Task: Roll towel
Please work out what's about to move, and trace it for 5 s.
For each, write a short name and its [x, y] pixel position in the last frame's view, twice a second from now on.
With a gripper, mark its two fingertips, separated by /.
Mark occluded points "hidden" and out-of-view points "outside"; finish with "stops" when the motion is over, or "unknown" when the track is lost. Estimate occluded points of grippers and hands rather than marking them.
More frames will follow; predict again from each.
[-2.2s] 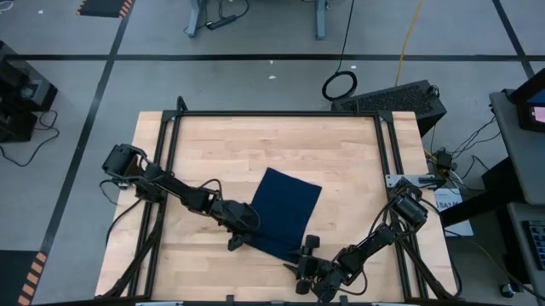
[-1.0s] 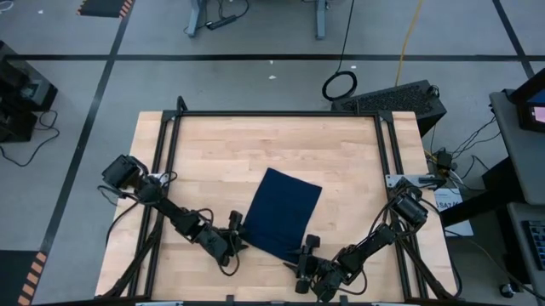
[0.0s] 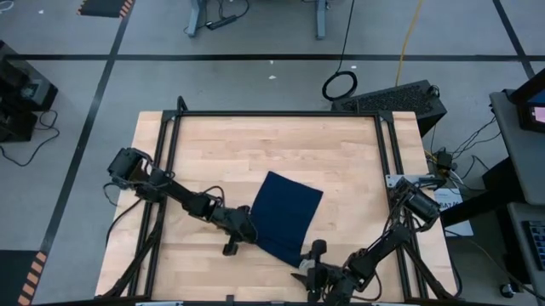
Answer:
dark blue towel: [284, 218] [281, 217] [279, 215] [278, 217] [278, 218] [276, 220] [275, 221] [274, 217] [273, 212] stops
robot's left gripper: [252, 240]/[252, 241] [251, 240]/[250, 241] [251, 240]/[250, 242] [247, 234]/[243, 245] [248, 237]/[244, 250] [248, 241]/[248, 242] [244, 248]/[244, 248] [246, 239]/[247, 240] [248, 237]/[248, 237] [248, 234]/[247, 240] [247, 240]/[245, 247]
robot's right gripper: [291, 272]/[292, 256] [290, 265]/[293, 252] [288, 256]/[289, 255] [288, 259]/[289, 258] [289, 262]/[289, 261] [289, 263]/[289, 261] [302, 273]/[301, 262] [286, 267]/[287, 257] [282, 254]/[283, 251] stops

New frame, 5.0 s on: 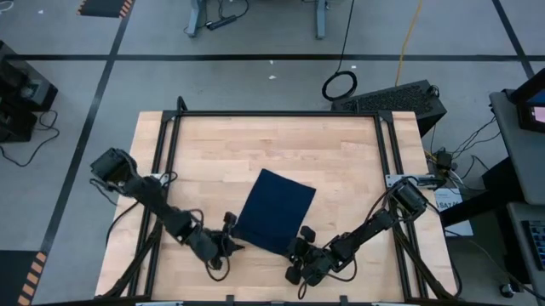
robot's left gripper: [247, 240]/[245, 247] [247, 238]/[245, 245] [244, 235]/[240, 248] [248, 227]/[244, 240] [248, 228]/[245, 235] [247, 232]/[247, 233] [246, 237]/[246, 238] [245, 239]/[245, 240] [244, 239]/[244, 241] [244, 237]/[244, 240] [245, 229]/[242, 240]
robot's right gripper: [283, 252]/[283, 252] [283, 252]/[283, 252] [283, 252]/[283, 252] [282, 253]/[283, 253] [282, 254]/[282, 252] [293, 267]/[293, 256] [293, 270]/[293, 257] [284, 259]/[285, 248] [279, 247]/[281, 236] [279, 245]/[281, 237] [280, 244]/[280, 242]

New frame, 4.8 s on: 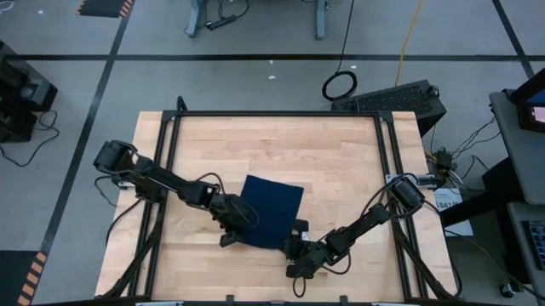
robot's left gripper: [246, 234]/[245, 242] [248, 232]/[244, 246] [246, 234]/[242, 246] [246, 245]/[245, 249] [245, 248]/[245, 248] [248, 243]/[248, 243] [248, 239]/[248, 239] [247, 237]/[247, 237] [248, 236]/[248, 237] [248, 234]/[248, 239] [247, 241]/[243, 254]
robot's right gripper: [280, 244]/[280, 241] [280, 245]/[281, 243] [280, 252]/[281, 250] [280, 257]/[280, 255] [279, 263]/[279, 259] [292, 268]/[290, 253] [287, 263]/[287, 252] [284, 256]/[283, 243] [281, 248]/[281, 235] [281, 247]/[282, 238] [281, 247]/[282, 239]

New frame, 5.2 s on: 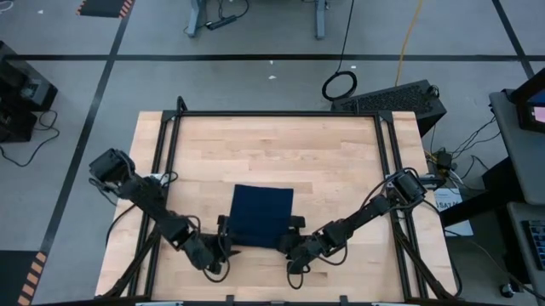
dark blue towel: [260, 217] [260, 217] [261, 217] [259, 222] [254, 232] stops
robot's left gripper: [243, 239]/[241, 252] [241, 235]/[239, 251] [241, 237]/[241, 242] [239, 246]/[239, 247] [234, 254]/[234, 254] [234, 255]/[234, 256] [231, 254]/[231, 256] [229, 252]/[226, 263] [238, 254]/[234, 268] [240, 249]/[238, 263] [238, 244]/[237, 256]
robot's right gripper: [281, 247]/[281, 239] [280, 247]/[281, 240] [282, 248]/[281, 238] [292, 259]/[289, 244] [283, 266]/[281, 250] [273, 260]/[272, 247] [272, 257]/[272, 256] [274, 261]/[274, 260] [271, 256]/[272, 255] stops

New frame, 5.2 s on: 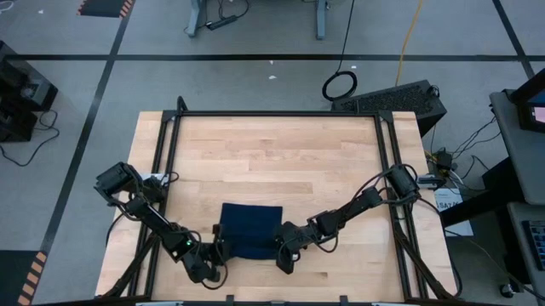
dark blue towel: [251, 231] [247, 233] [244, 234] [244, 234] [243, 234] [241, 235] [240, 235] [238, 235] [238, 235] [236, 238] [240, 241]
robot's left gripper: [237, 250]/[237, 255] [233, 259]/[233, 260] [232, 256]/[232, 257] [233, 257]/[233, 258] [234, 256]/[234, 261] [231, 241]/[230, 257] [233, 249]/[232, 266] [232, 252]/[231, 263] [226, 252]/[226, 252] [222, 258]/[222, 259] [229, 263]/[229, 263]
robot's right gripper: [271, 254]/[272, 253] [277, 252]/[276, 238] [269, 268]/[267, 252] [269, 263]/[267, 247] [267, 255]/[267, 245] [267, 254]/[267, 249] [263, 251]/[264, 250] [264, 250]/[264, 248] [268, 256]/[267, 248] [260, 245]/[260, 233] [266, 231]/[266, 230]

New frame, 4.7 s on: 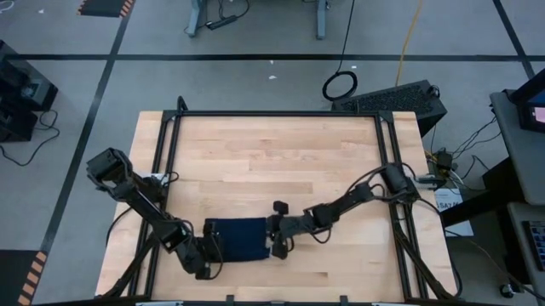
robot's right gripper: [259, 233]/[259, 228] [270, 234]/[270, 232] [273, 262]/[272, 253] [265, 258]/[265, 244] [263, 253]/[263, 252] [263, 258]/[264, 257] [264, 256]/[264, 255] [266, 260]/[266, 257] [280, 262]/[277, 248] [270, 268]/[268, 253] [266, 262]/[265, 247]

